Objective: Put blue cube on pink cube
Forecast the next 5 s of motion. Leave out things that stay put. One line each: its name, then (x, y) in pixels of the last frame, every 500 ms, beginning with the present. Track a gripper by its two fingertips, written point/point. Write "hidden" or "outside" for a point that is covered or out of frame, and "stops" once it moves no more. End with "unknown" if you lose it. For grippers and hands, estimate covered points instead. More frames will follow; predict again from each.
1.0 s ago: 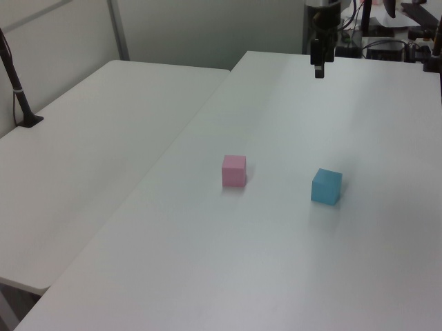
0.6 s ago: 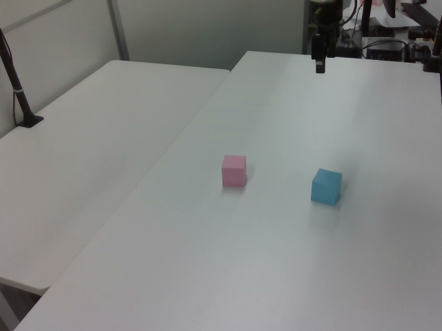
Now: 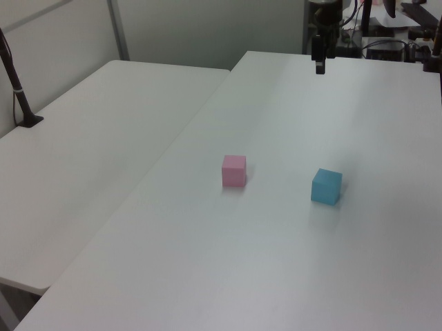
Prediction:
blue cube: (327, 186) (327, 186) (327, 186) (327, 186) (326, 187) (328, 153) (296, 130) (257, 131) (246, 144) (237, 148) (233, 153)
gripper: (331, 60)/(321, 74) (336, 95)/(330, 112) (342, 120)/(336, 138) (333, 166)/(326, 186) (330, 180)/(325, 197) (329, 155)/(323, 168) (309, 123)/(303, 134) (262, 126)/(254, 136) (251, 139)/(243, 149) (242, 142)/(234, 153) (243, 140)/(231, 155)

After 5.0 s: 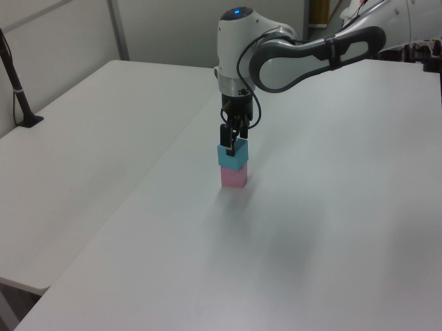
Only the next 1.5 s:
gripper: (243, 140)/(231, 155) (244, 125)/(228, 142) (306, 77)/(292, 93) (330, 67)/(320, 83)

